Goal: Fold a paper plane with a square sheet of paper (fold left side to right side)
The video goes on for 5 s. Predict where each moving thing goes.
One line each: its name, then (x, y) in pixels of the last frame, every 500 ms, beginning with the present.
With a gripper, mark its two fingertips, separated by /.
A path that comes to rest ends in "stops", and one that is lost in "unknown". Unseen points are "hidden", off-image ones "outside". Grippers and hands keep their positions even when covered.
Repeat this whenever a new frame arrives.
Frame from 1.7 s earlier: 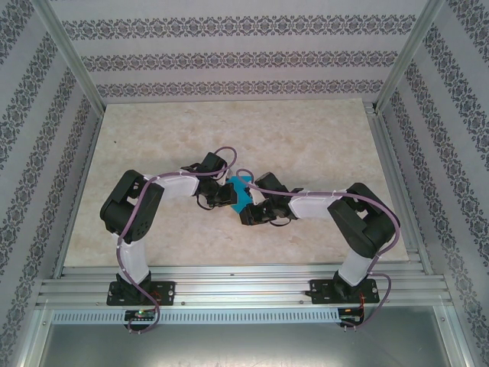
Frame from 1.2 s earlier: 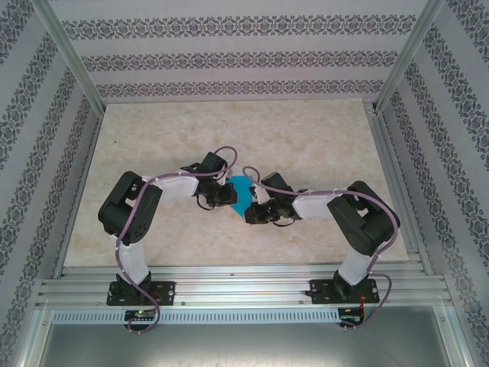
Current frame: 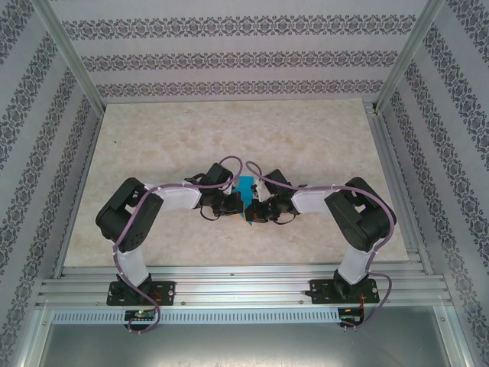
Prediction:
robot's left gripper: (242, 212)/(242, 212) (240, 212)/(241, 212) (225, 198)/(226, 197) (208, 187)/(209, 186) (233, 200)/(234, 200) stops
robot's right gripper: (245, 221)/(245, 221) (245, 221)/(245, 221) (243, 219)/(243, 219) (243, 219)/(243, 219) (243, 219)/(243, 219) (243, 219)/(243, 219) (240, 214)/(240, 214) (243, 217)/(243, 217) (256, 225)/(256, 225) (250, 216)/(250, 216) (244, 213)/(244, 213)

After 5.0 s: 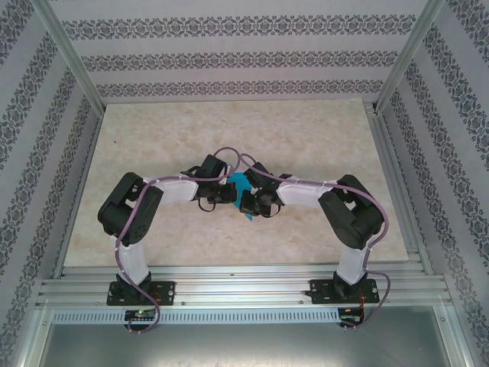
robot's left gripper: (234, 199)/(234, 198) (234, 198)/(235, 198) (221, 178)/(231, 176) (213, 188)/(223, 183) (217, 193)/(227, 188) (224, 193)/(232, 189) (229, 191)/(233, 189) (231, 190)/(233, 189) (231, 189)/(232, 188) (227, 189)/(234, 186) (214, 176)/(225, 170)
robot's right gripper: (244, 213)/(244, 213) (257, 226)/(257, 226) (250, 199)/(255, 199) (243, 198)/(250, 197) (246, 198)/(249, 198) (248, 198)/(250, 198) (249, 199)/(252, 199) (239, 204)/(249, 200) (239, 208)/(247, 204) (243, 205)/(244, 205) (248, 205)/(248, 205)

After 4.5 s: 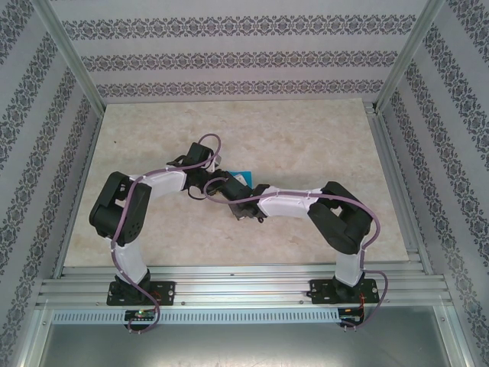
robot's left gripper: (226, 189)/(234, 186) (215, 176)/(225, 170) (230, 195)/(236, 192) (239, 194)/(243, 192) stops
robot's right gripper: (243, 205)/(244, 205) (248, 206)/(248, 206) (250, 206)/(250, 206) (250, 202)/(250, 202) (250, 201)/(251, 201) (249, 202)/(253, 202) (250, 201)/(254, 201) (252, 201)/(253, 201) (249, 201)/(251, 201) (247, 199)/(253, 200) (245, 203)/(257, 201)

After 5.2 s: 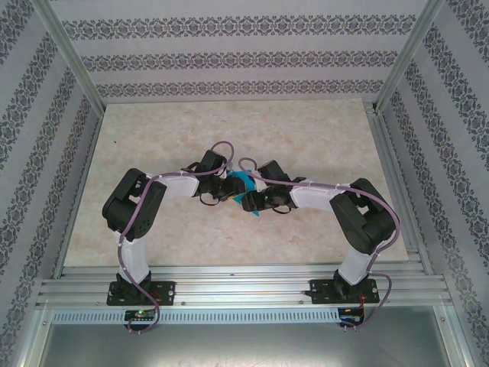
robot's left gripper: (237, 195)/(244, 192) (236, 195)/(245, 191) (235, 194)/(245, 190) (233, 195)/(243, 191) (233, 195)/(243, 191) (233, 195)/(243, 190) (233, 195)/(243, 191) (232, 195)/(242, 191) (220, 191)/(229, 187) (224, 181)/(233, 177) (229, 188)/(238, 183)
robot's right gripper: (244, 205)/(254, 203) (248, 204)/(251, 203) (250, 200)/(251, 199) (248, 202)/(249, 202) (246, 202)/(249, 202) (246, 195)/(254, 195) (242, 203)/(249, 202) (246, 203)/(246, 203) stops

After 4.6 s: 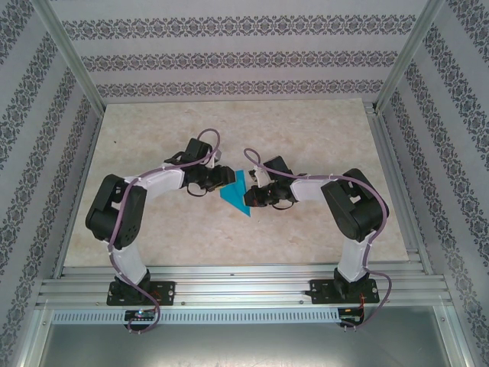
robot's right gripper: (244, 203)/(244, 203) (243, 203)/(243, 203) (242, 199)/(246, 200) (243, 197)/(249, 197) (240, 194)/(246, 193) (239, 200)/(241, 200) (240, 200)/(240, 200) (239, 201)/(240, 201) (241, 199)/(242, 199) (240, 200)/(241, 200) (238, 197)/(242, 198)

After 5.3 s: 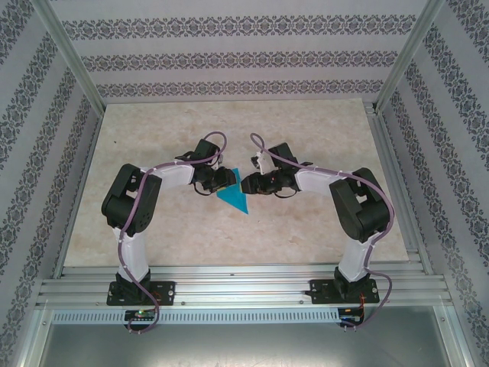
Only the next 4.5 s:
robot's left gripper: (225, 187)/(233, 184) (225, 187)/(233, 184) (225, 187)/(233, 184) (225, 187)/(233, 183) (224, 187)/(233, 183) (224, 187)/(233, 183) (220, 184)/(230, 180) (229, 187)/(235, 185) (233, 193)/(238, 190) (234, 192)/(238, 190)
robot's right gripper: (240, 191)/(247, 191) (234, 202)/(242, 201) (238, 205)/(243, 204) stops

